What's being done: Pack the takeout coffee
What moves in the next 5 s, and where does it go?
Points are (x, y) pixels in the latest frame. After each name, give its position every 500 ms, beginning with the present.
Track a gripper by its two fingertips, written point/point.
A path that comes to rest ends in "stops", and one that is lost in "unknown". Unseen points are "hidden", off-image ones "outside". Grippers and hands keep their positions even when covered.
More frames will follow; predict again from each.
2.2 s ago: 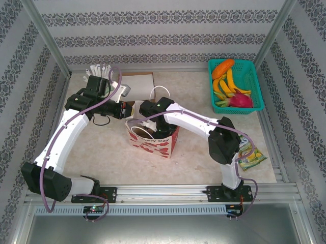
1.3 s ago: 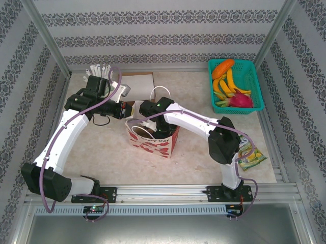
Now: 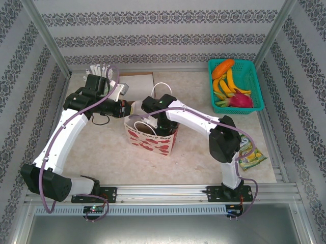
paper bag with red print: (151, 129) (151, 129) (151, 129) (151, 129) (151, 129) (151, 129) (151, 129) (151, 128) (150, 126) (150, 125) (154, 122)
coffee cup with black lid: (164, 135) (164, 136) (164, 136) (164, 136) (164, 136) (164, 136) (164, 136) (164, 135) (164, 133) (164, 131) (165, 128)
robot's right gripper: (161, 143)/(169, 131) (159, 144)/(167, 132) (159, 145)/(168, 130) (157, 141)/(167, 127) (156, 136)/(166, 121) (156, 121)/(168, 104) (171, 113)/(191, 103) (185, 113)/(205, 114) (178, 119)/(193, 121) (178, 112)/(179, 112) (178, 107)/(183, 107)

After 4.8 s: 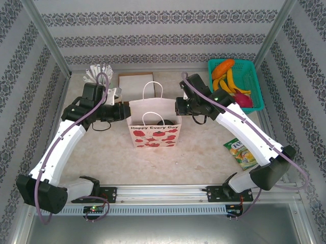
white wrapped straw: (95, 86) hidden (95, 86) (95, 86) (95, 86) (95, 85) (94, 82) (99, 86) (108, 93) (125, 102) (146, 106)
robot's left gripper: (130, 113)/(132, 113) (113, 98)/(130, 97) (79, 91)/(93, 81) (81, 81)/(89, 77) (88, 85)/(95, 82) (91, 83)/(94, 82) (89, 77)/(89, 77) (82, 74)/(83, 74) (94, 89)/(94, 89) (116, 91)/(116, 91) (143, 95)/(143, 95)
robot's right gripper: (178, 108)/(180, 108) (176, 100)/(194, 98) (194, 83)/(214, 86) (191, 83)/(210, 86) (191, 83)/(210, 86) (191, 83)/(210, 86) (189, 84)/(208, 86) (185, 85)/(204, 86) (185, 83)/(204, 84) (185, 85)/(204, 86) (183, 86)/(202, 87)

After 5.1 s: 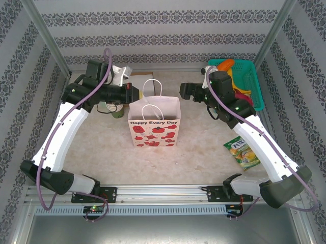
paper bag with red print: (154, 121) (154, 121) (154, 121) (155, 122) (153, 121) (148, 121) (127, 124) (123, 124) (120, 125) (122, 126) (128, 127)
coffee cup with black lid: hidden hidden hidden hidden hidden hidden (137, 128) hidden hidden hidden (144, 134)
white wrapped straw: (150, 106) (133, 106) (136, 111) hidden (162, 117) (157, 118) (133, 120) (131, 120) (130, 121) (133, 122) (139, 124)
cardboard napkin tray: (137, 89) (137, 89) (137, 89) (137, 89) (137, 89) (137, 89) (137, 89) (137, 89) (137, 89) (150, 92) (172, 97)
white napkin: (137, 88) (137, 88) (137, 88) (137, 88) (137, 88) (137, 88) (137, 88) (137, 88) (137, 88) (150, 91) (172, 95)
robot's left gripper: (141, 96)/(142, 96) (127, 95)/(127, 95) (136, 104)/(137, 104) (145, 109)/(159, 112) (120, 104)/(137, 106) (128, 107)/(130, 107) (96, 115)/(96, 115) (93, 119)/(94, 119) (97, 117)/(97, 117) (99, 117)/(100, 117) (105, 115)/(105, 115)
robot's right gripper: (183, 87)/(203, 87) (184, 88)/(203, 88) (184, 91)/(203, 90) (181, 97)/(199, 96) (173, 104)/(189, 102) (182, 95)/(199, 96) (156, 89)/(171, 89) (147, 91)/(158, 91) (154, 95)/(161, 95) (158, 95)/(159, 95) (189, 99)/(189, 99)

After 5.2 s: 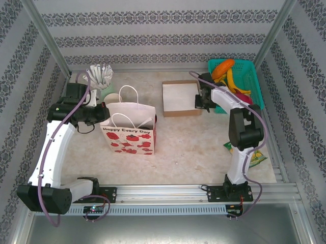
paper bag with red print: (130, 128) (140, 130) (149, 129) (149, 125) stops
coffee cup with black lid: (144, 134) (153, 136) (162, 135) hidden hidden hidden hidden hidden hidden hidden hidden
white wrapped straw: (141, 125) (151, 126) (158, 127) (158, 119) stops
cardboard napkin tray: (181, 99) (193, 109) (193, 109) (191, 108) stops
white napkin: (181, 97) (192, 108) (192, 108) (191, 107) (190, 106) (190, 106) (189, 105) (187, 101) (187, 89) (175, 87) (161, 93)
robot's left gripper: (109, 115)/(109, 115) (118, 115)/(119, 115) (128, 114)/(128, 114) (122, 114)/(126, 112) (112, 111)/(129, 107) (107, 110)/(126, 105) (108, 110)/(127, 105) (108, 109)/(127, 105) (118, 99)/(136, 104) (135, 74)/(147, 93) (142, 66)/(150, 91)
robot's right gripper: (202, 107)/(202, 107) (216, 116)/(216, 116) (193, 107)/(207, 107) (181, 112)/(197, 110) (183, 111)/(192, 109) (185, 110)/(191, 109) (186, 108)/(190, 108) (191, 103)/(192, 103) (195, 93)/(196, 92) (181, 90)/(181, 90) (170, 95)/(171, 95)

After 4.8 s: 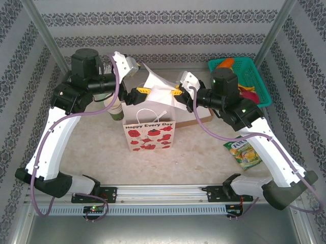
white napkin: (162, 90) (159, 97) (153, 98) (146, 99) (140, 96) (142, 110) (141, 115) (142, 117) stops
robot's left gripper: (140, 68)/(150, 90) (147, 67)/(150, 90) (148, 88)/(148, 89) (131, 92)/(132, 92) (123, 88)/(123, 89) (129, 102)/(129, 102) (135, 103)/(135, 104) (138, 113)/(137, 114) (139, 115)/(138, 115) (139, 112)/(139, 113) (140, 112)/(140, 113)
robot's right gripper: (173, 92)/(173, 91) (167, 98)/(168, 97) (167, 96)/(167, 94) (162, 109)/(166, 92) (158, 117)/(160, 96) (158, 120)/(162, 100) (158, 121)/(162, 102) (161, 118)/(166, 102) (153, 112)/(155, 102) (144, 115)/(144, 106) (144, 116)/(144, 106)

